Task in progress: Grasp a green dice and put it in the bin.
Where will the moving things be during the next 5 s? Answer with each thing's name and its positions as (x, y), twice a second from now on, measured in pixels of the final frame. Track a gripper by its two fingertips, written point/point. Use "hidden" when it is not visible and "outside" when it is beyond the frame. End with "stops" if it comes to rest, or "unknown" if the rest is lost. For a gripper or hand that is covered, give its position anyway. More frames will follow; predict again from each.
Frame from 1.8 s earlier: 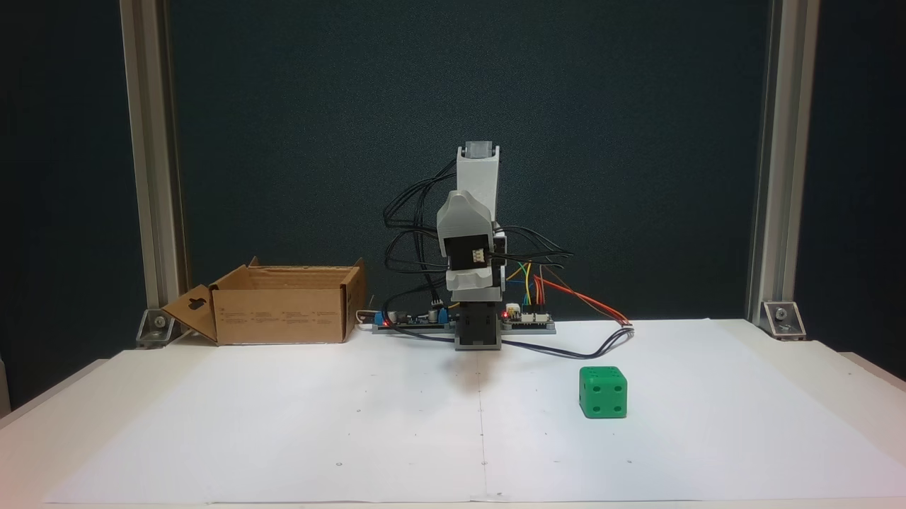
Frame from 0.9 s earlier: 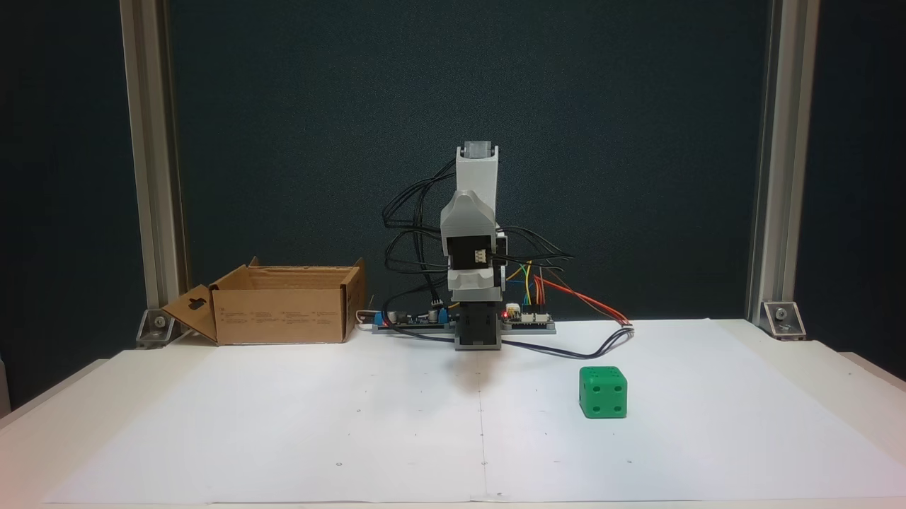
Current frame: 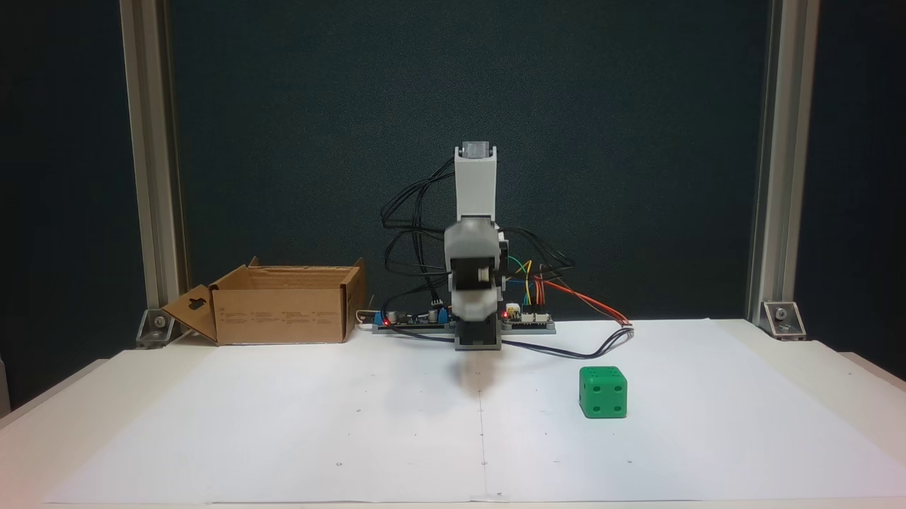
gripper: (477, 220)/(482, 282) (477, 223)/(482, 280) (507, 247)/(504, 273) (547, 255)/(538, 255) (598, 250)/(587, 252) (611, 281)/(601, 275) (614, 338)/(603, 318) (621, 353)/(609, 333) (612, 381)/(601, 356) (612, 390)/(603, 366) (604, 396)/(600, 372)

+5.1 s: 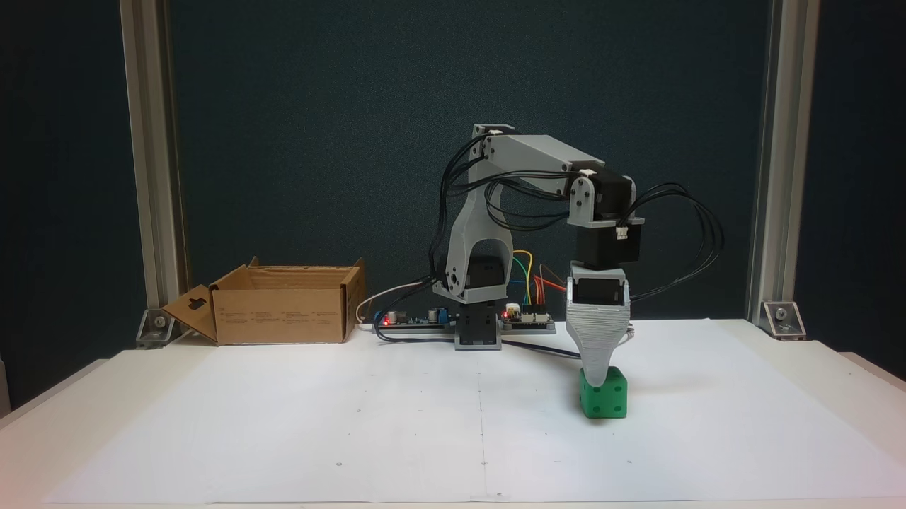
green dice: (603, 392) (603, 392) (603, 392) (603, 392) (603, 392) (603, 392) (603, 391) (601, 390) (595, 382) (575, 318) (516, 256)
gripper: (604, 396)/(600, 373) (615, 396)/(607, 373) (614, 408)/(607, 383) (614, 417)/(607, 391) (611, 426)/(606, 400) (608, 429)/(602, 401) (604, 428)/(600, 403) (604, 424)/(600, 405) (597, 415)/(595, 401) (588, 344)/(586, 336) (543, 288)/(544, 284)

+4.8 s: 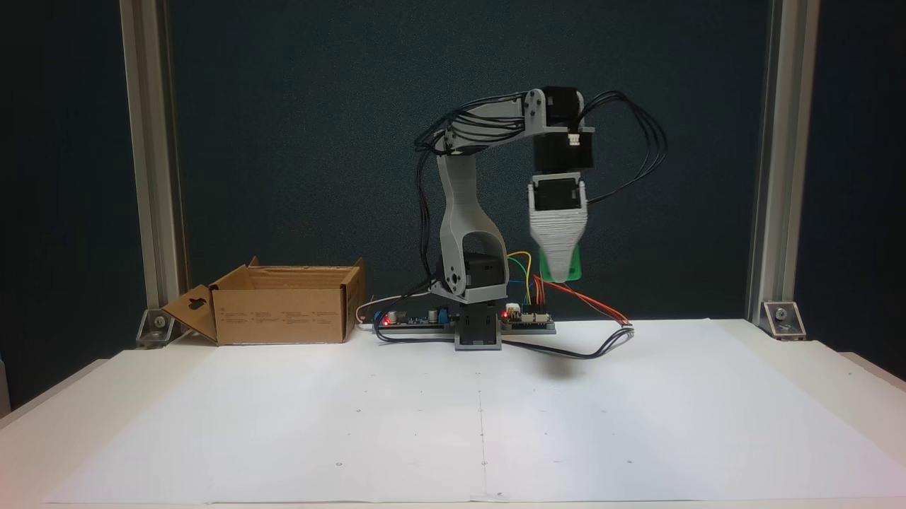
green dice: (559, 260) (451, 250) (348, 233) (280, 222) (289, 251) (289, 250) hidden hidden hidden hidden hidden
gripper: (570, 286)/(568, 283) (460, 282)/(470, 279) (300, 227)/(325, 233) (259, 218)/(282, 224) (275, 259)/(296, 261) (266, 259)/(298, 261) (237, 199)/(281, 212) (337, 121)/(370, 161) (528, 276)/(514, 297) (474, 218)/(475, 271) (471, 153)/(471, 221)

